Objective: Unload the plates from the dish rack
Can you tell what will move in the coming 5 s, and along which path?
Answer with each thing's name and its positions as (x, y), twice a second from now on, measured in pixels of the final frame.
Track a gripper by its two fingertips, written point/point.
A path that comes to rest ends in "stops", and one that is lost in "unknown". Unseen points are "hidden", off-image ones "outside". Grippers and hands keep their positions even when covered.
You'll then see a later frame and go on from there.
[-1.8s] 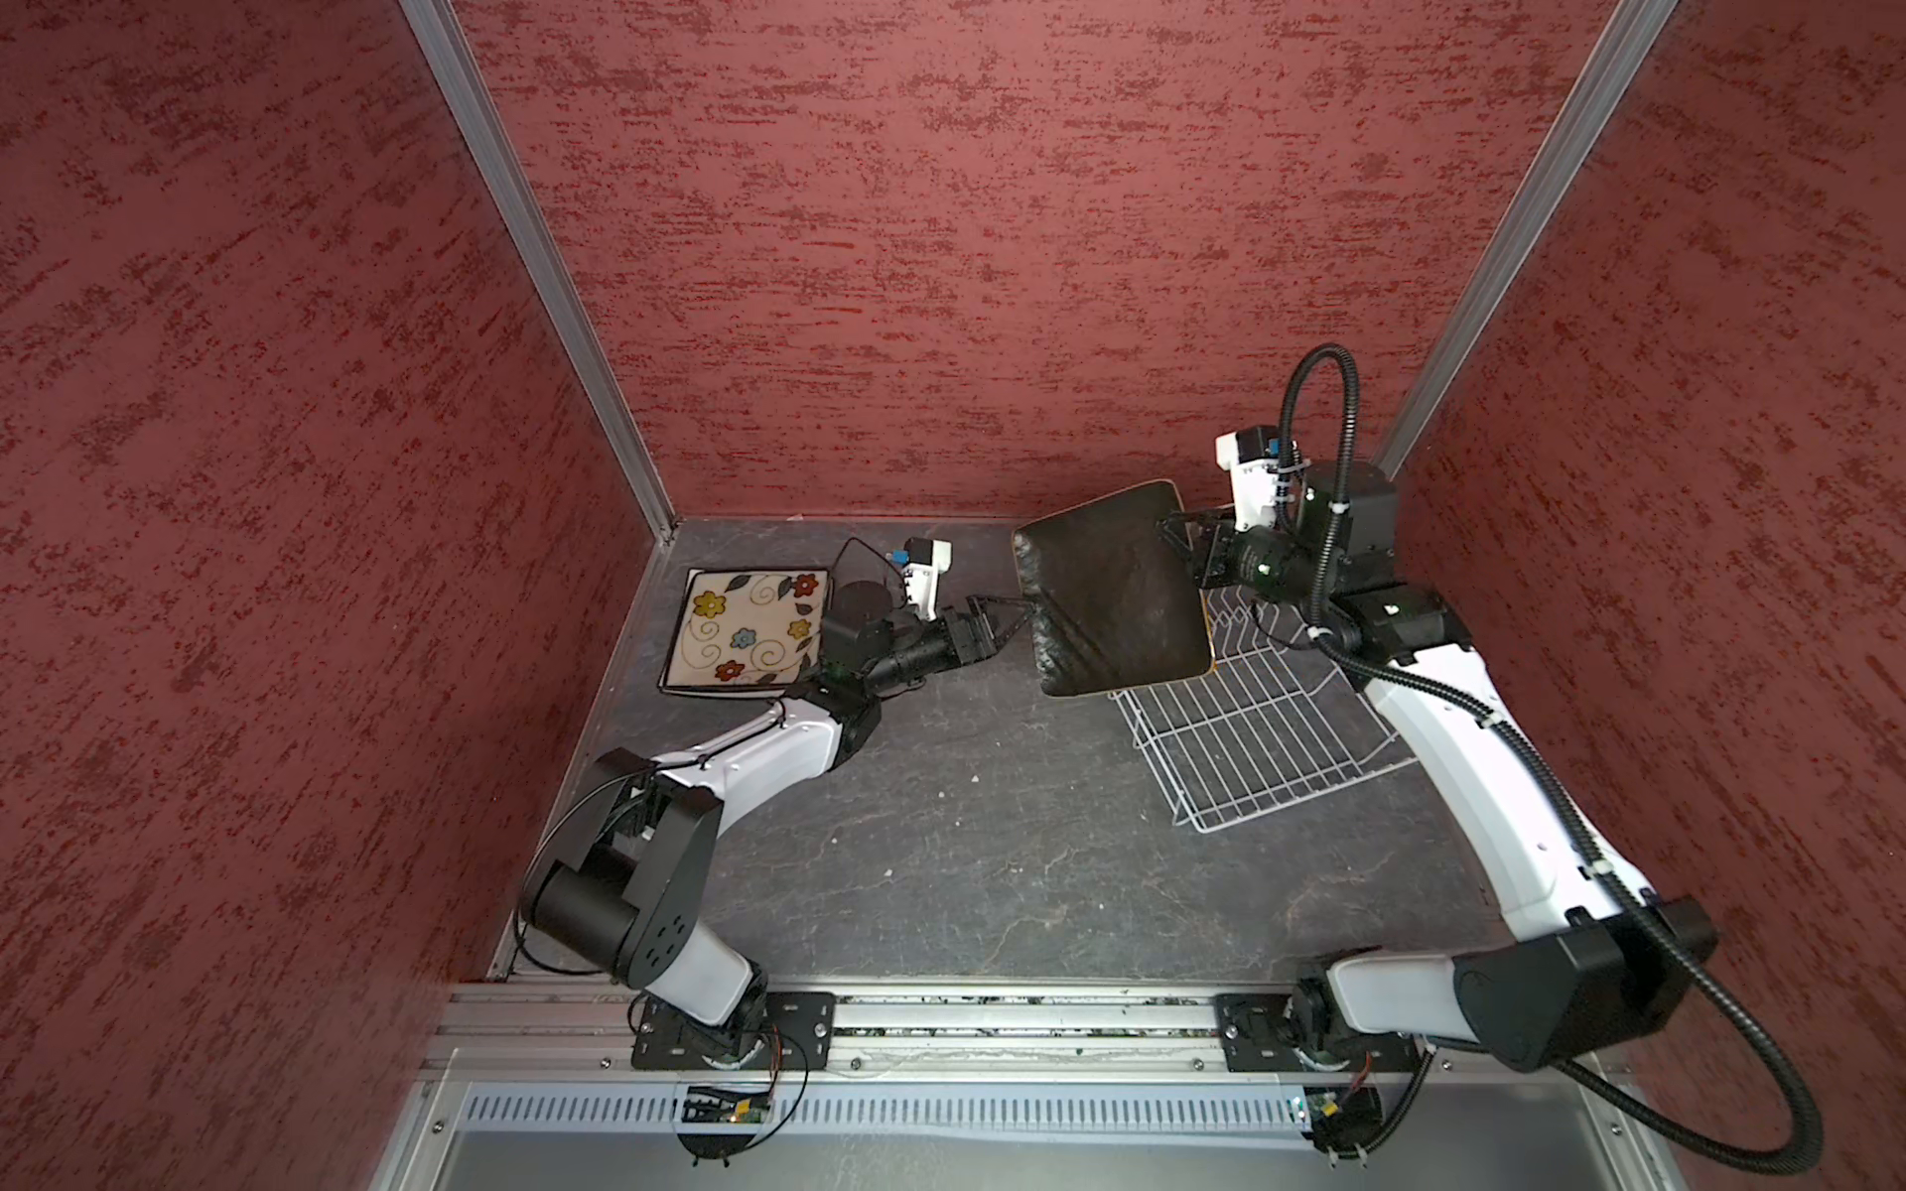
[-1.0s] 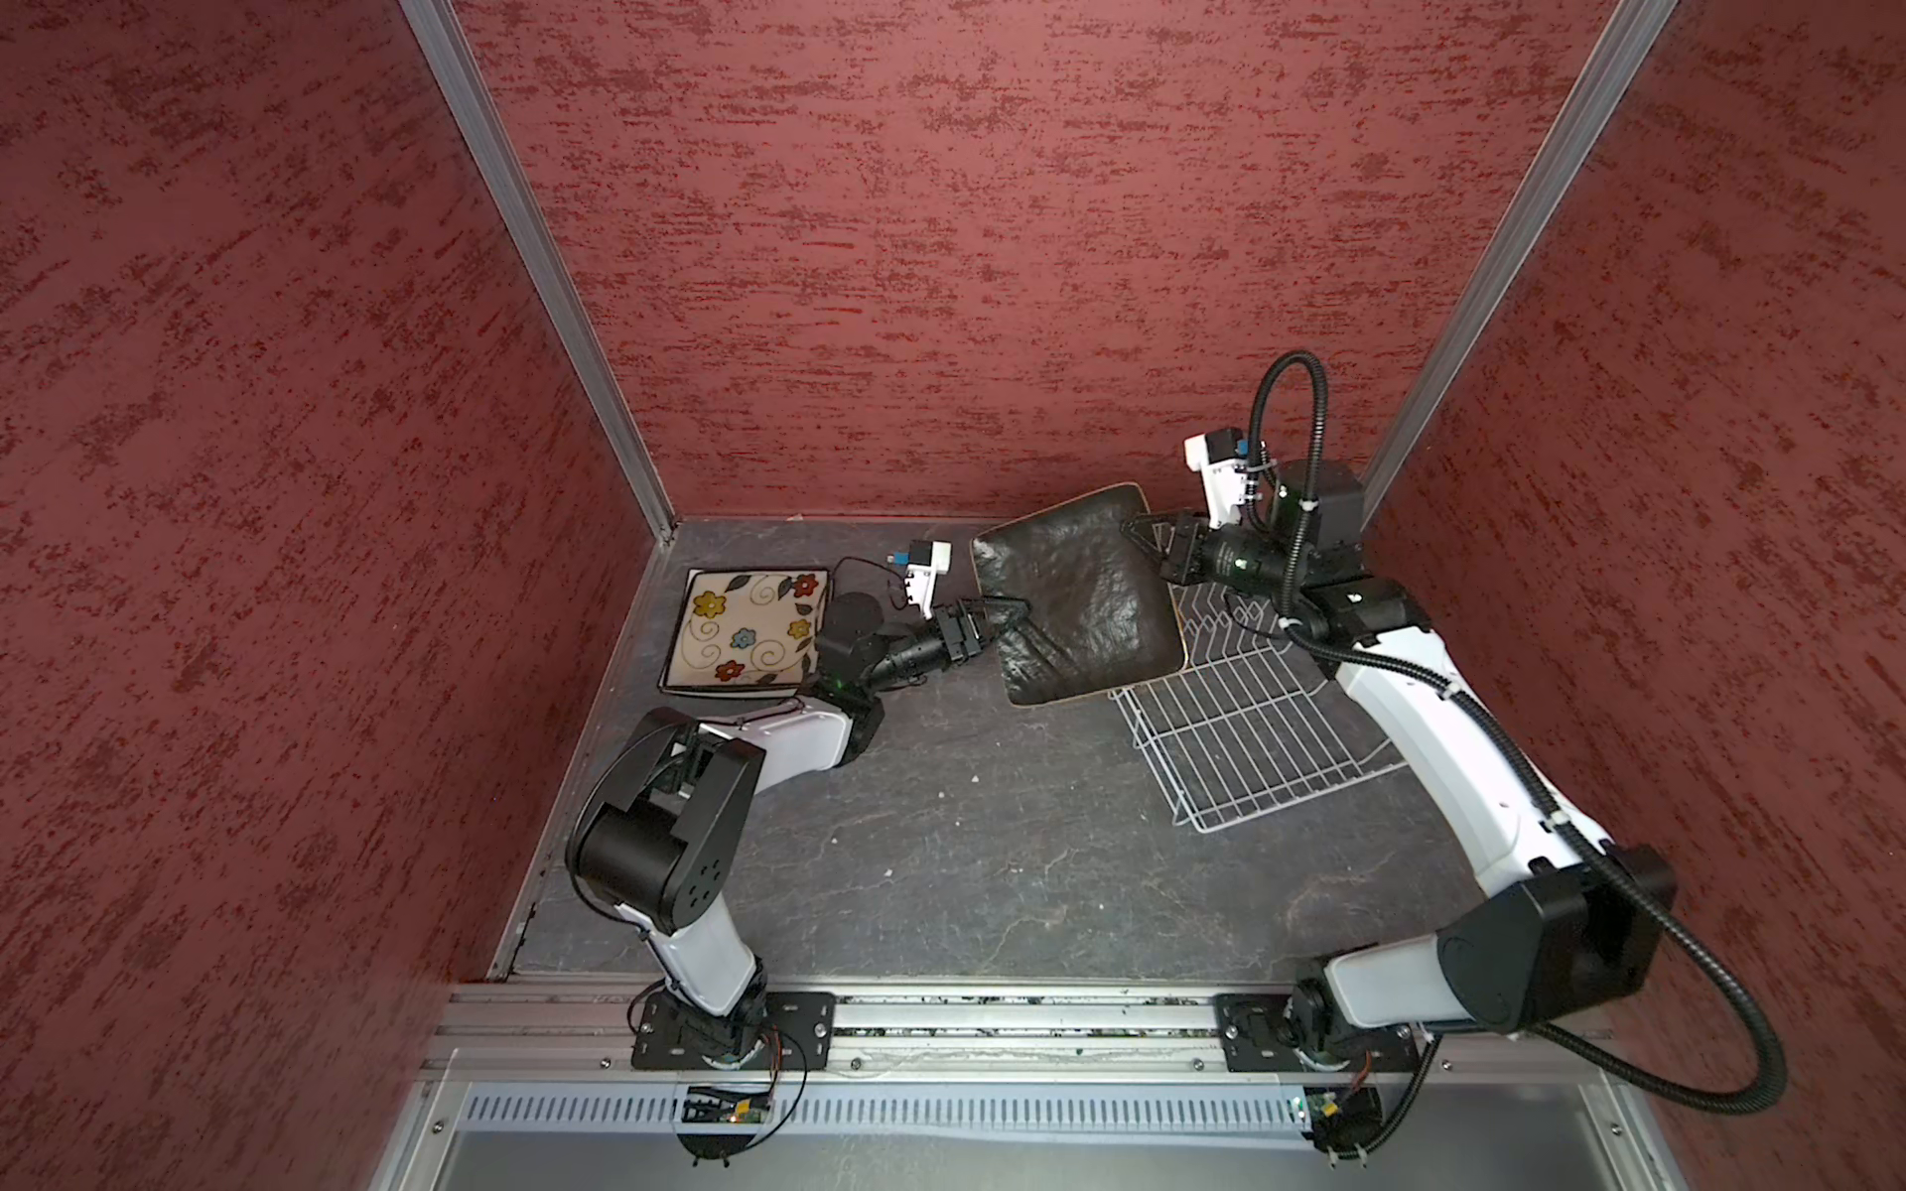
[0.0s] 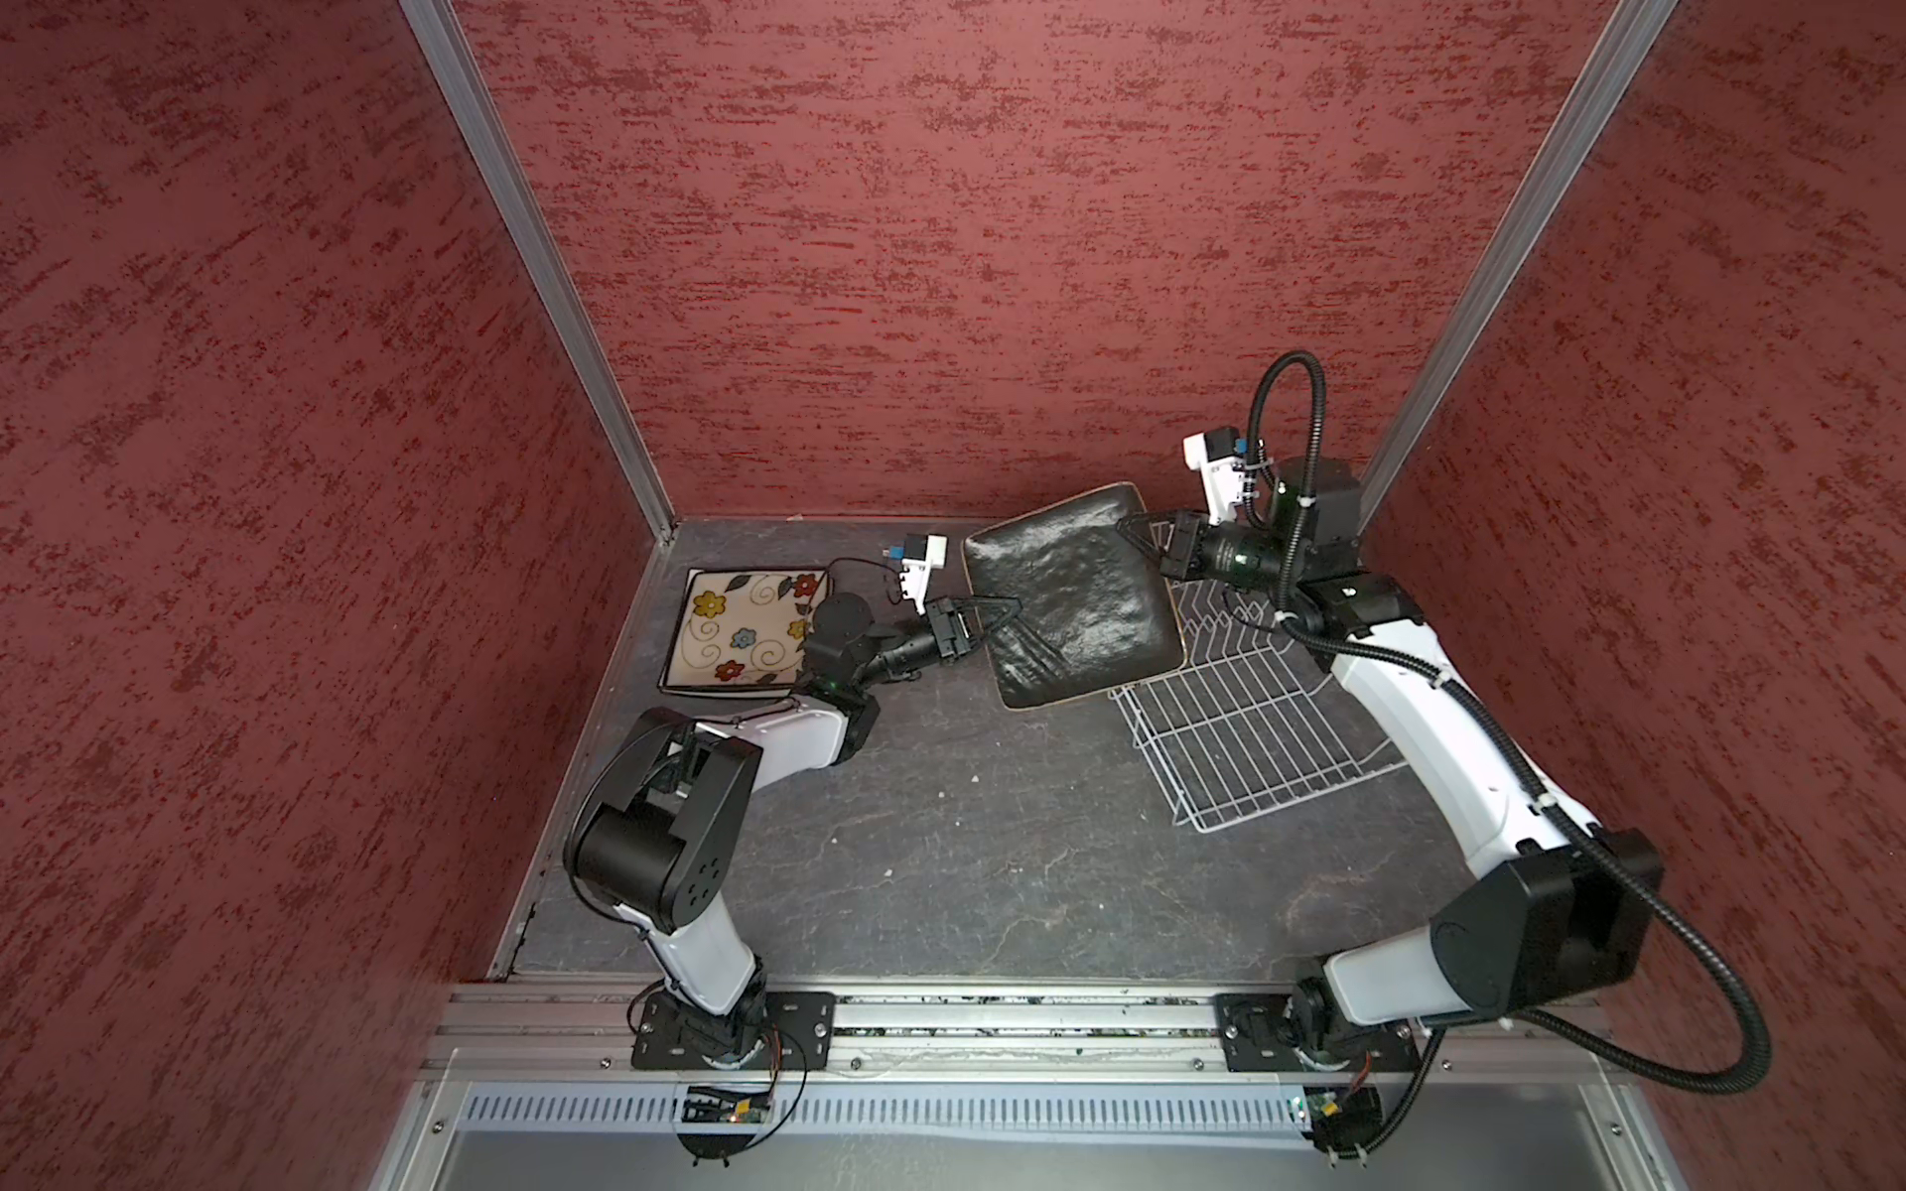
dark square plate: (1072, 598) (1066, 604) (1054, 613) (994, 606) (933, 598) (871, 601) (803, 641) (763, 656) (738, 665) (718, 673) (712, 661)
robot's left gripper: (1018, 609)/(1019, 607) (1009, 610)/(1010, 608) (998, 617)/(999, 614) (979, 606)/(979, 603) (912, 594)/(912, 590) (828, 631)/(829, 626) (775, 681)/(775, 675) (739, 701)/(739, 695) (716, 713)/(715, 707) (704, 721)/(702, 715) (698, 709)/(697, 702)
robot's right gripper: (1117, 525)/(1120, 525) (1111, 521)/(1132, 521) (1112, 510)/(1146, 507) (1114, 514)/(1151, 511) (1122, 521)/(1158, 517) (1123, 526)/(1160, 523) stops

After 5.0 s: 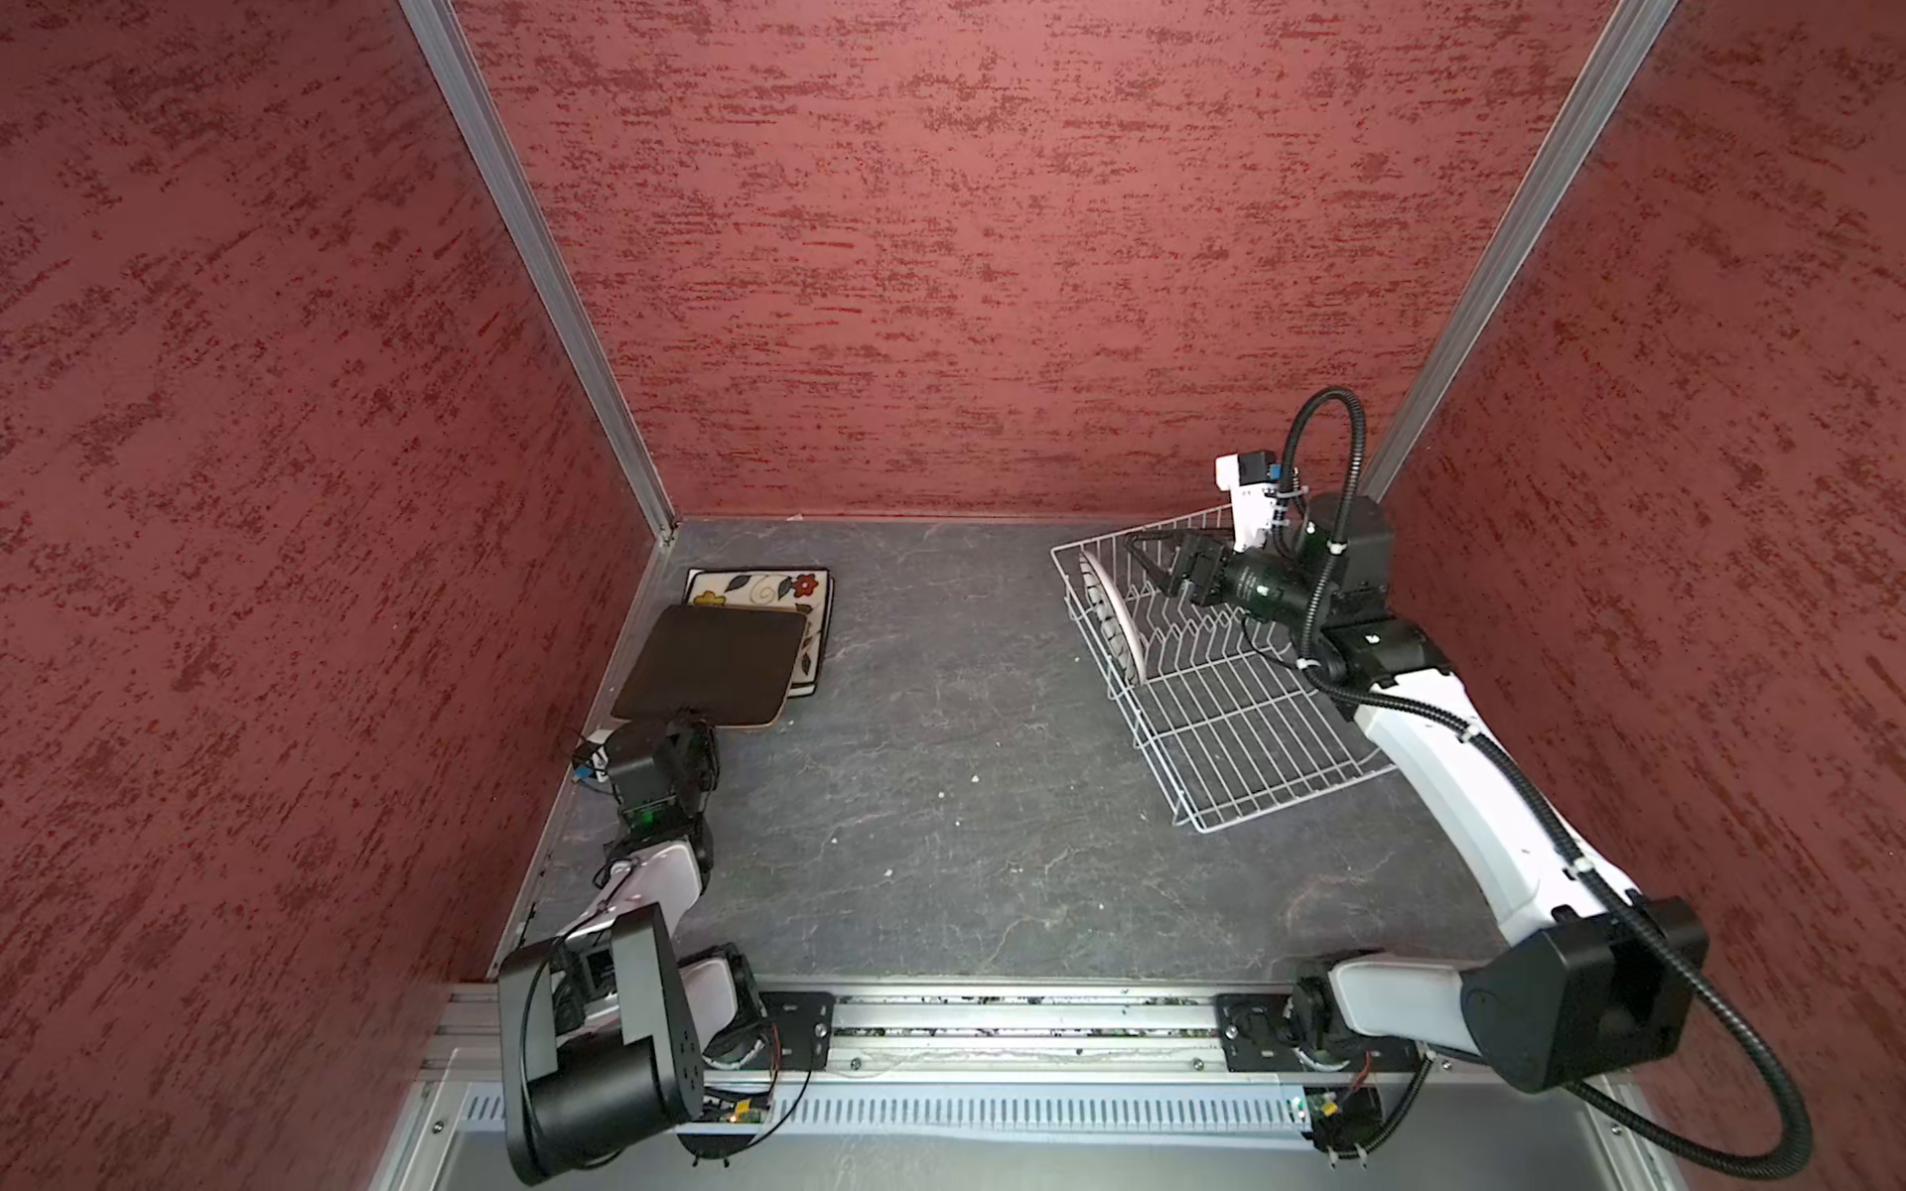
dark square plate: (712, 661) (706, 640) (714, 630) (725, 627) (735, 611) (740, 610) (740, 617) stops
robot's left gripper: (698, 708)/(696, 701) (692, 683)/(691, 677) (699, 667)/(698, 661) (708, 664)/(707, 658) (720, 653)/(719, 646) (726, 650)/(725, 643) (724, 654)/(723, 648) (722, 657)/(721, 650) (721, 654)/(719, 638) (725, 654)/(720, 615) (737, 670)/(732, 620)

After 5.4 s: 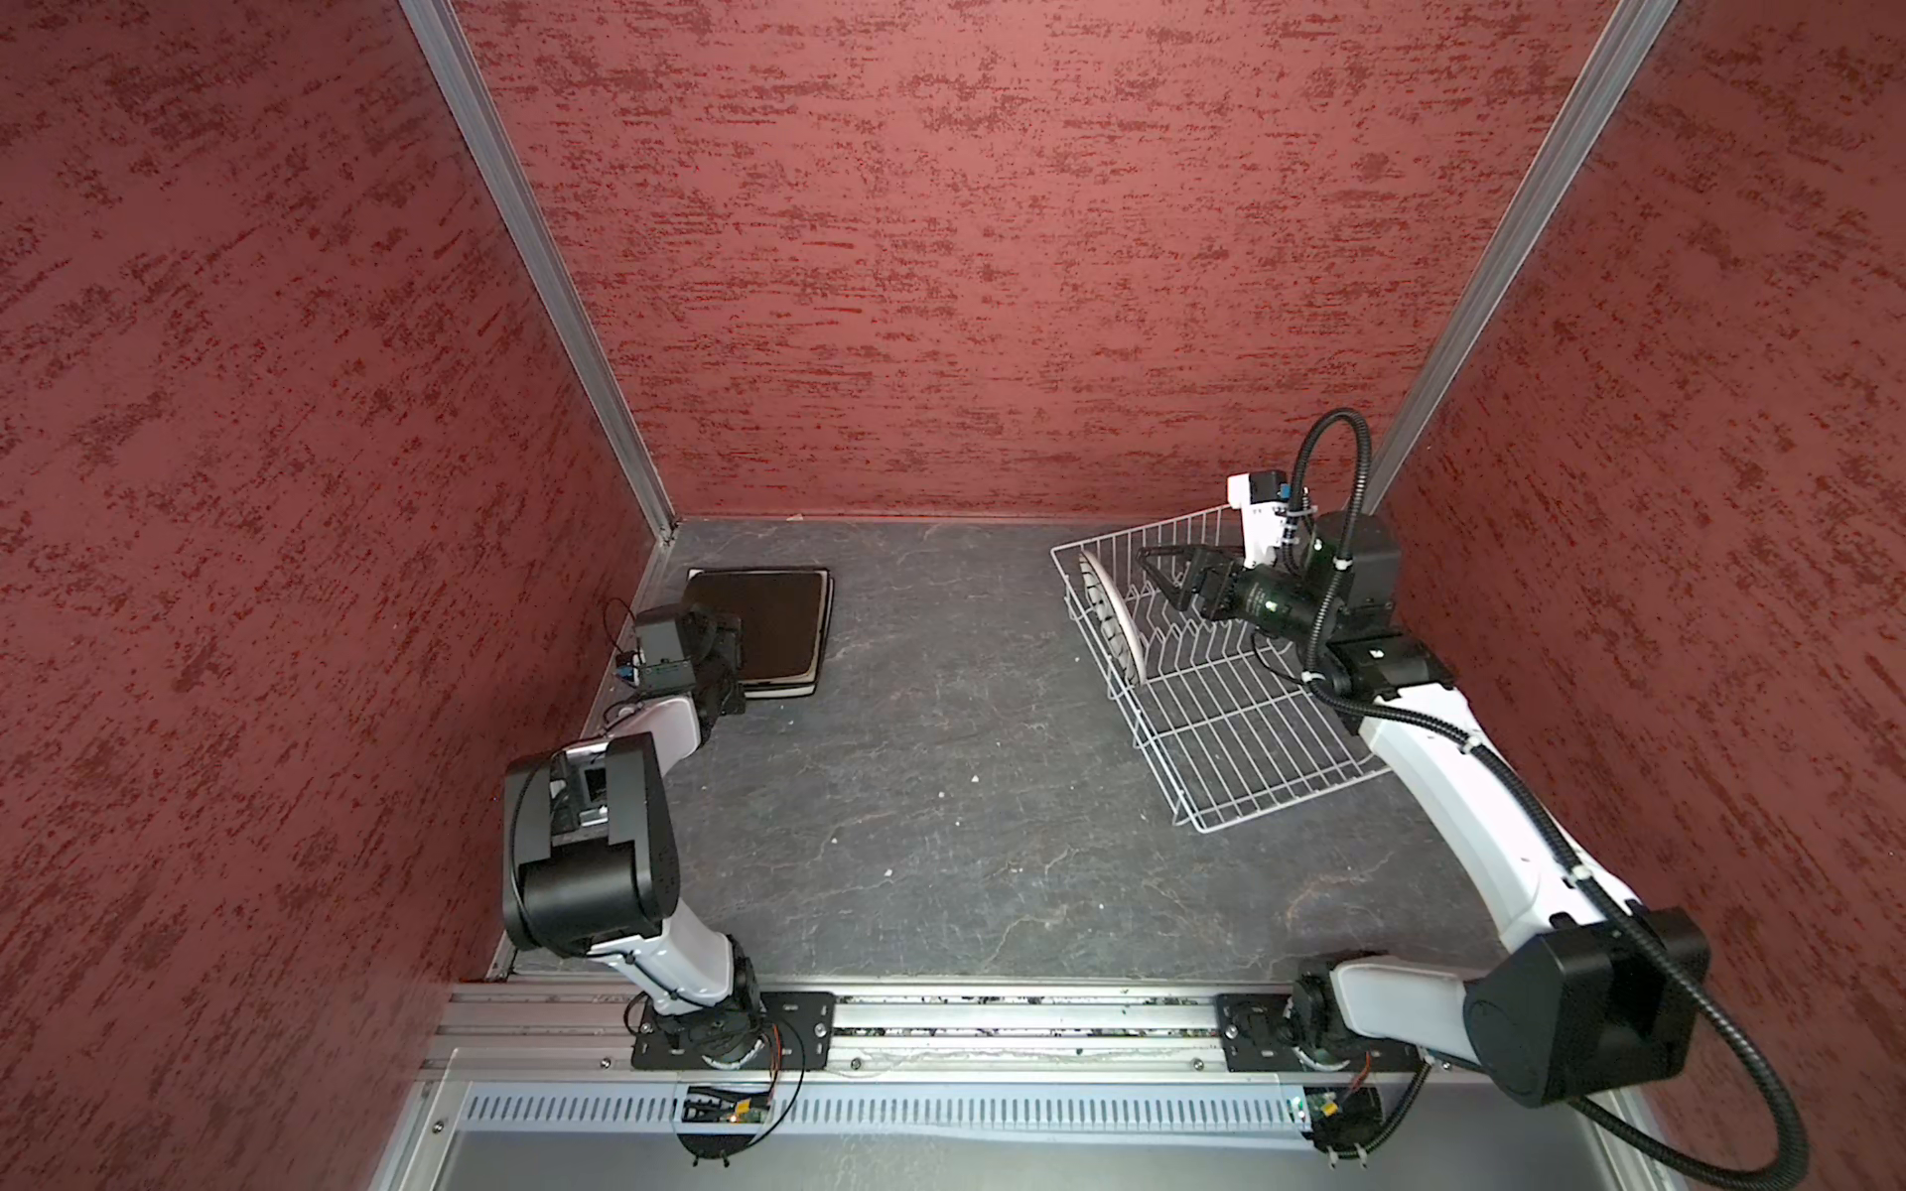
robot's left gripper: (736, 677)/(735, 618) (732, 681)/(732, 618) (728, 685)/(728, 618) (723, 681)/(724, 613) (741, 674)/(761, 610) (836, 678)/(880, 633) (895, 727)/(946, 698) stops
robot's right gripper: (1140, 553)/(1177, 553) (1144, 554)/(1181, 553) (1149, 559)/(1187, 558) (1155, 566)/(1195, 567) (1167, 587)/(1213, 595) (1161, 647)/(1210, 656) (1127, 659)/(1183, 659) (1105, 649)/(1163, 640) (1109, 635)/(1161, 625) (1106, 620)/(1151, 611) (1108, 600)/(1139, 591)

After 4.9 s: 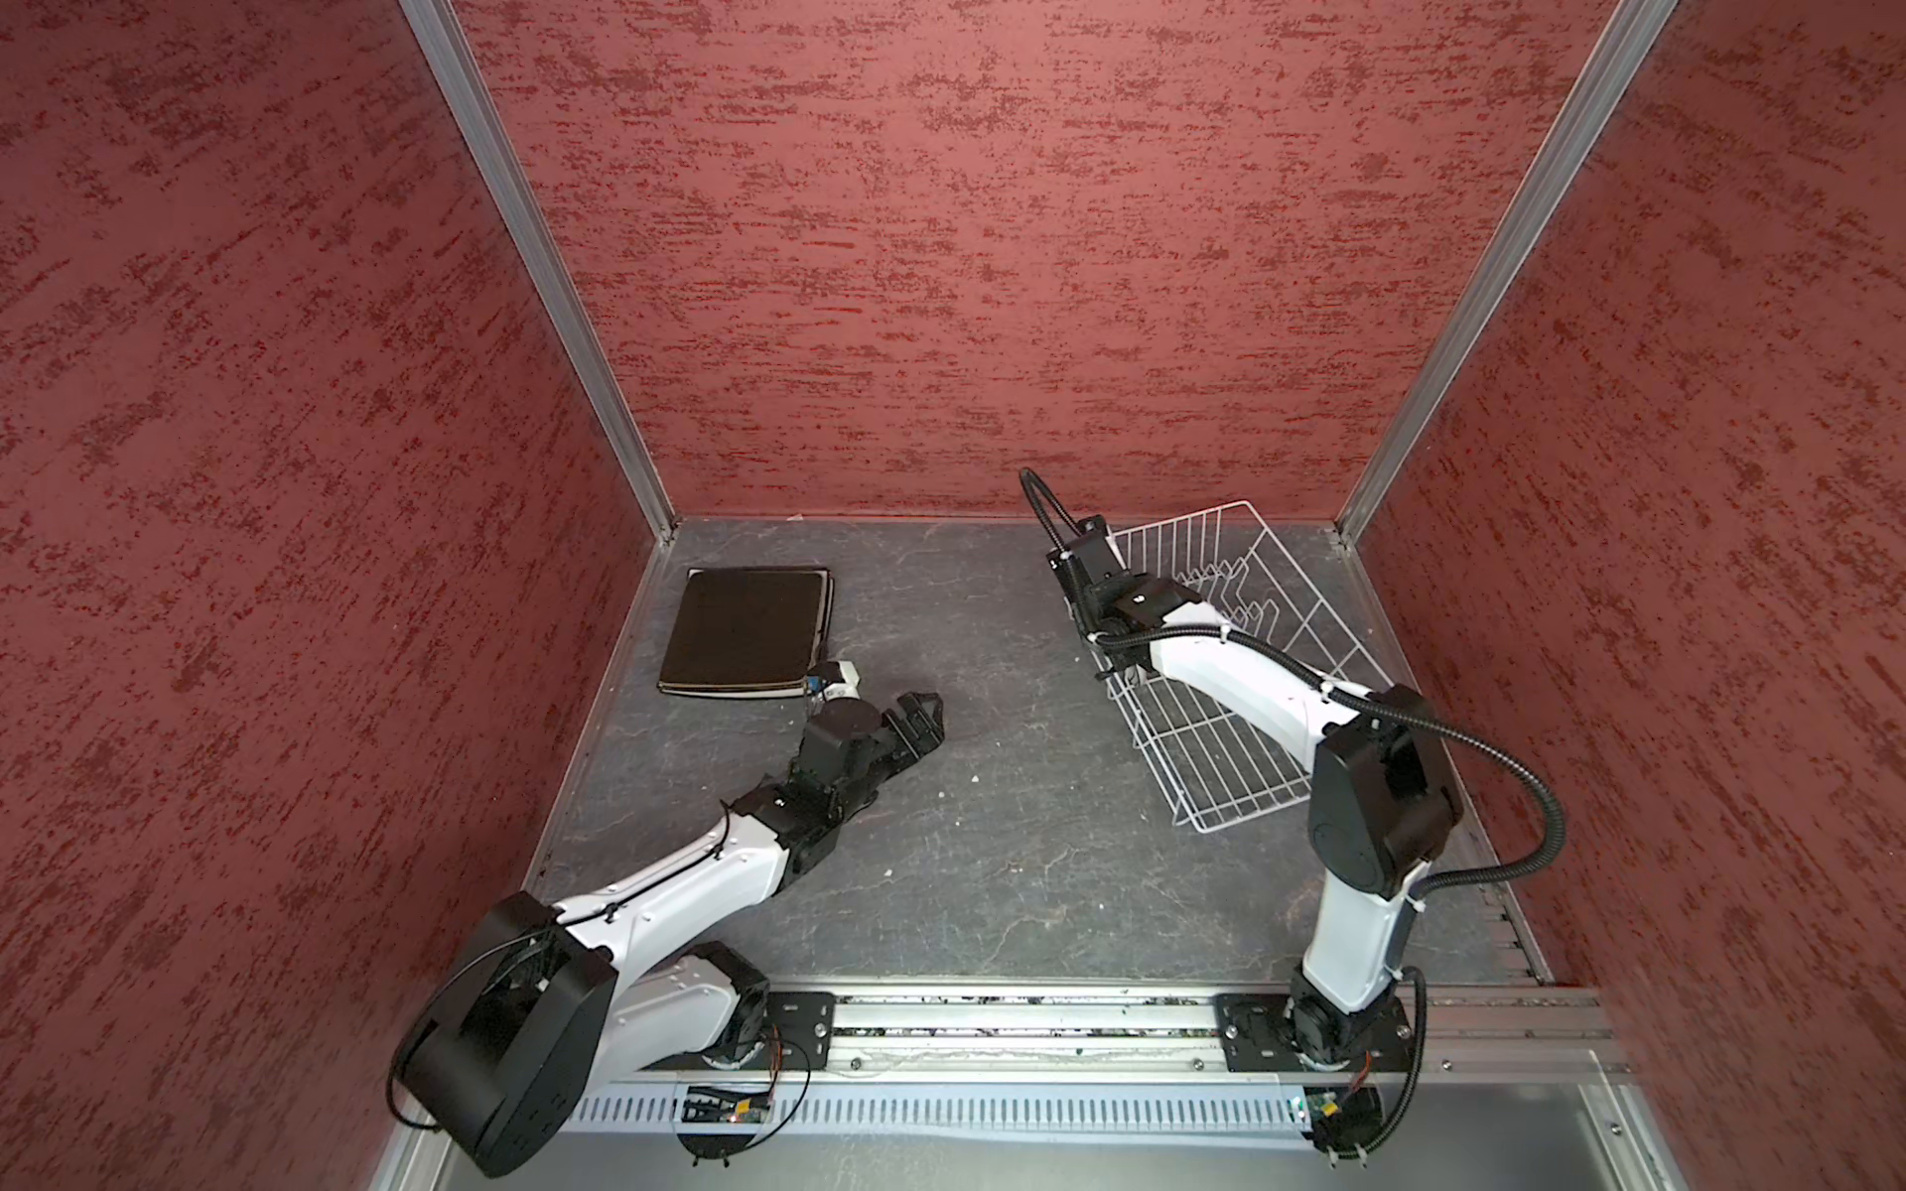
robot's right gripper: (1107, 606)/(1140, 596) (1107, 603)/(1128, 596) (1113, 602)/(1128, 596) (1115, 601)/(1124, 598) (1116, 602)/(1122, 599) (1114, 602)/(1119, 599) (1113, 601)/(1119, 599) (1109, 599)/(1115, 596) (1115, 584)/(1121, 581) (1121, 576)/(1127, 573) (1126, 559)/(1133, 557)

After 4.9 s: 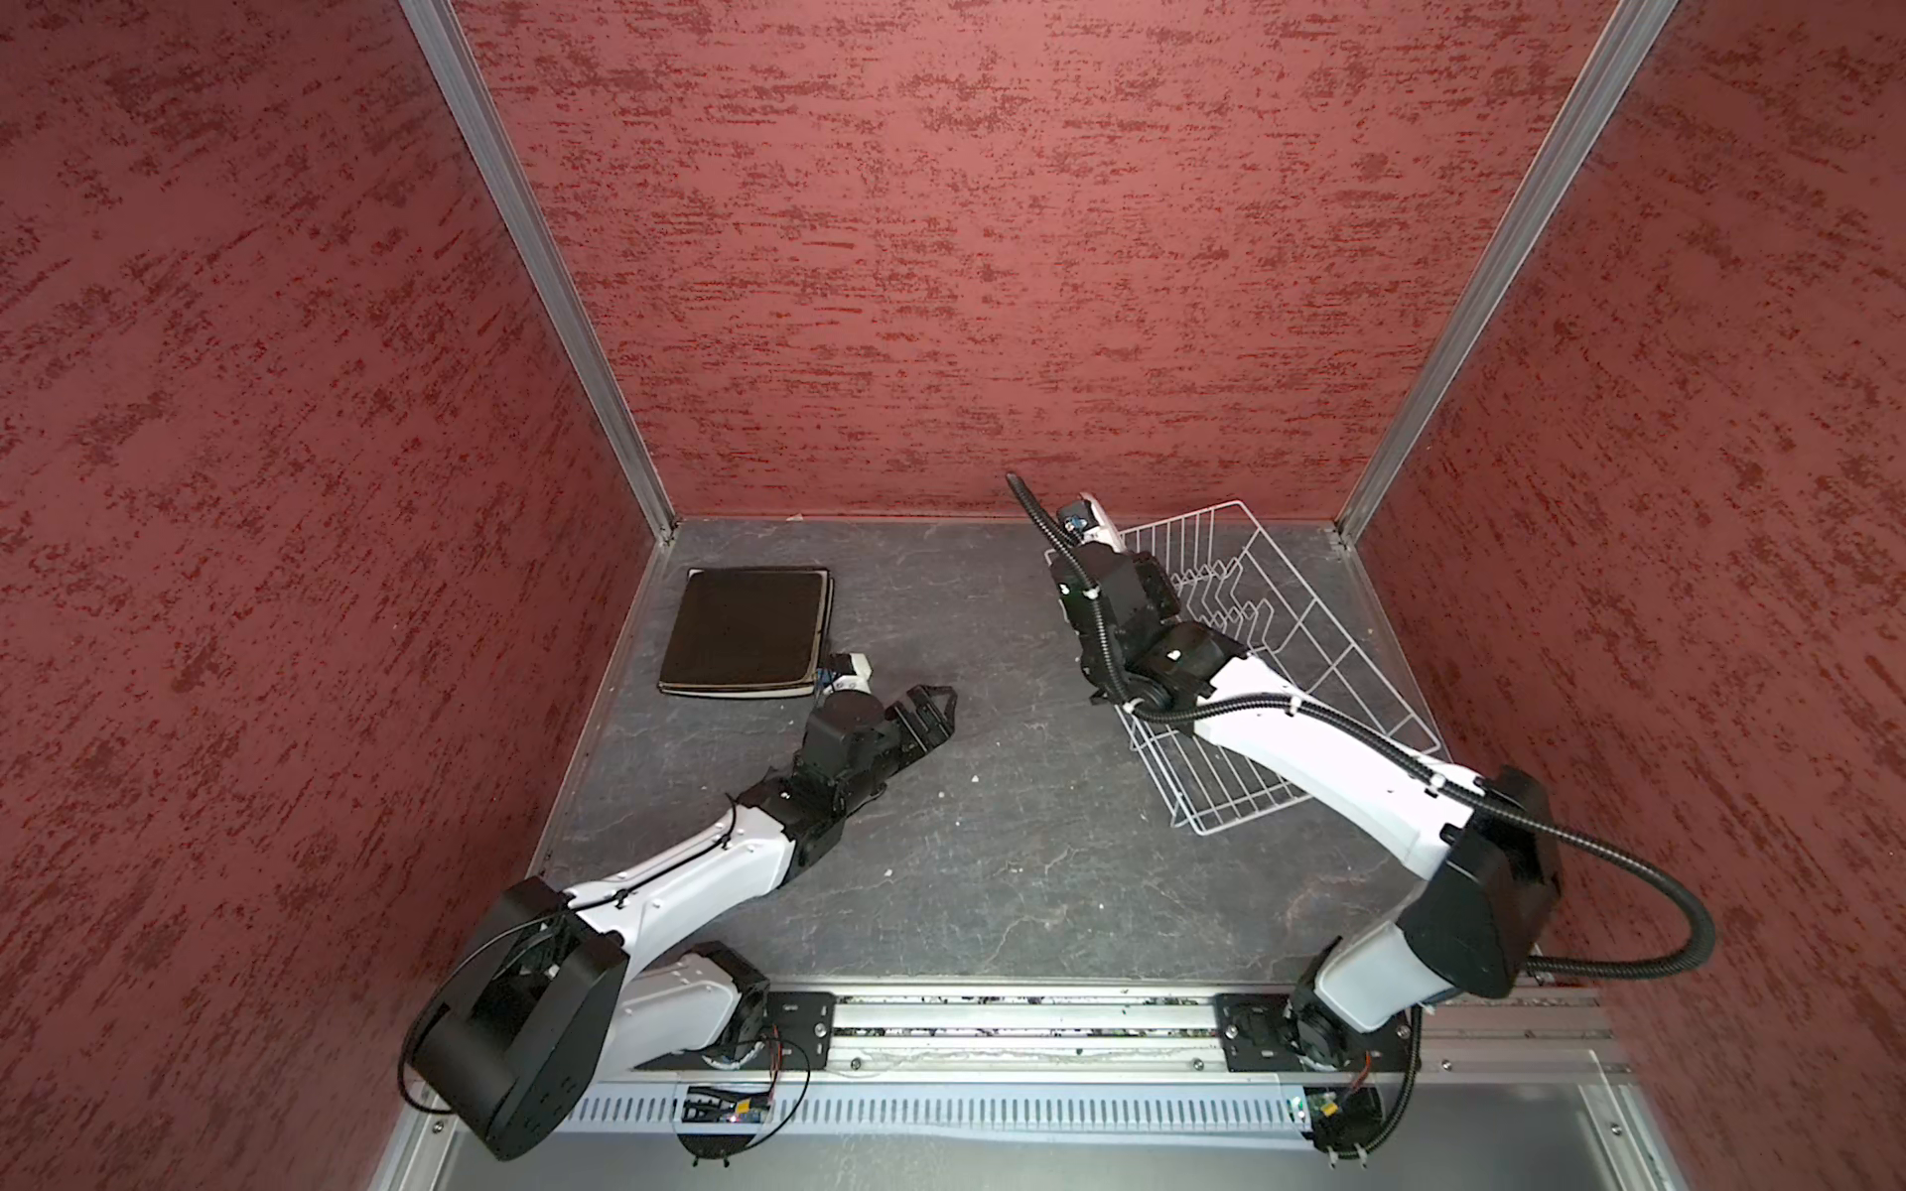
round white striped plate: hidden hidden hidden (1037, 623) (1027, 626) (1021, 632) (1021, 636) (1007, 642) (977, 646) (951, 650) (946, 648)
robot's left gripper: (904, 727)/(953, 694) (926, 693)/(967, 667) (932, 679)/(965, 655) (942, 687)/(972, 662) (955, 676)/(974, 659) (964, 666)/(974, 656) (970, 656)/(972, 654) (960, 659)/(963, 656) (926, 662)/(928, 658) (903, 675)/(906, 670) (908, 671)/(911, 666)
robot's right gripper: (1124, 560)/(1131, 557) (1125, 560)/(1133, 558) (1111, 611)/(1116, 611) (1097, 611)/(1100, 612) (1089, 612)/(1092, 614) (1080, 623)/(1083, 624) (1084, 630)/(1086, 631) (1087, 612)/(1097, 624) (1110, 599)/(1129, 615) (1125, 606)/(1153, 621) (1137, 610)/(1174, 624)

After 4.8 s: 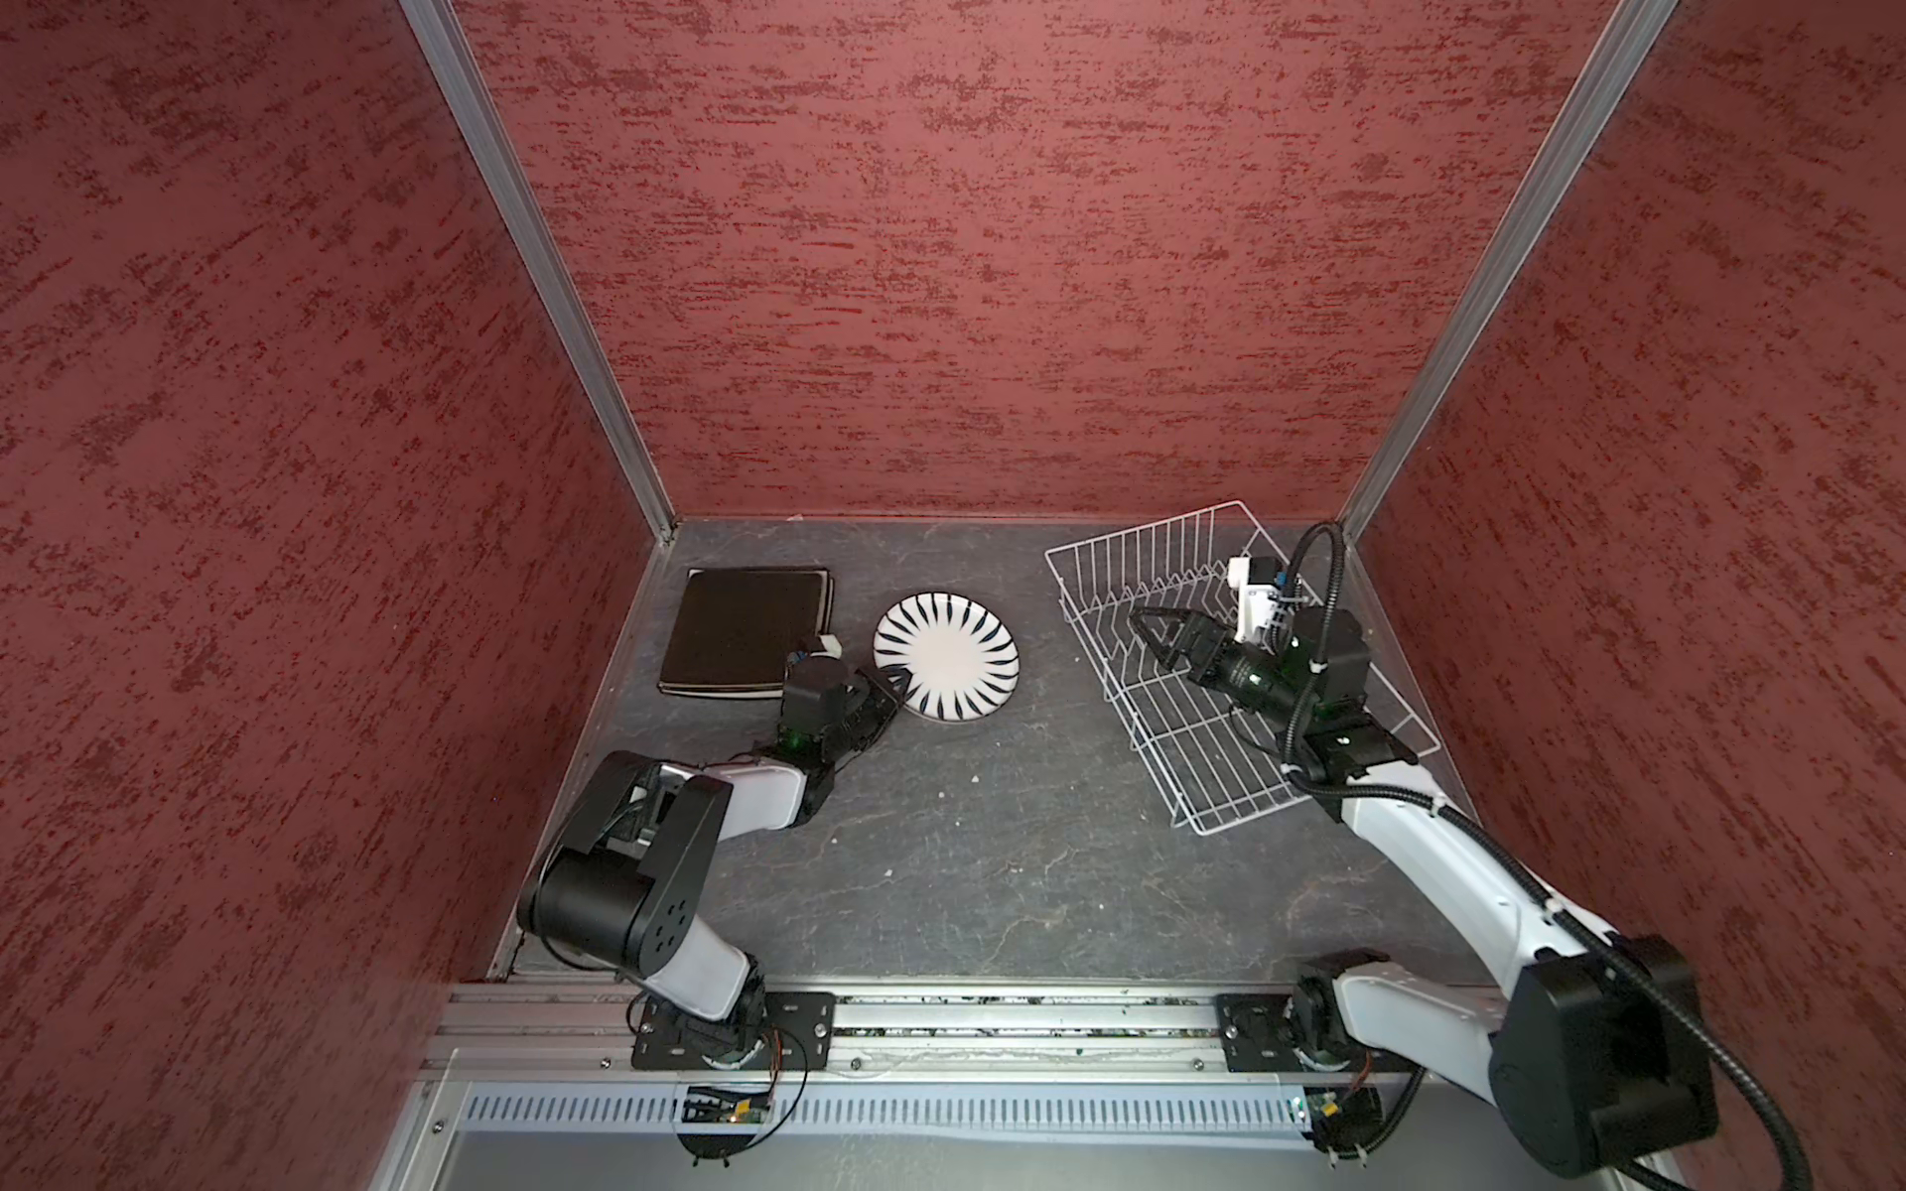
robot's left gripper: (905, 678)/(909, 672) (914, 663)/(918, 657) (912, 670)/(914, 663) (914, 663)/(916, 657) (913, 666)/(915, 660) (912, 667)/(913, 658) (911, 674)/(917, 644) (900, 689)/(913, 632) (894, 695)/(906, 637) (886, 719)/(906, 662) (846, 655)/(900, 622)
robot's right gripper: (1133, 612)/(1168, 626) (1143, 618)/(1184, 632) (1148, 624)/(1192, 637) (1149, 626)/(1193, 638) (1150, 631)/(1194, 643) (1151, 632)/(1196, 644) (1153, 632)/(1197, 644) (1158, 634)/(1203, 646) (1164, 636)/(1209, 648) (1173, 643)/(1224, 659) (1213, 653)/(1279, 670)

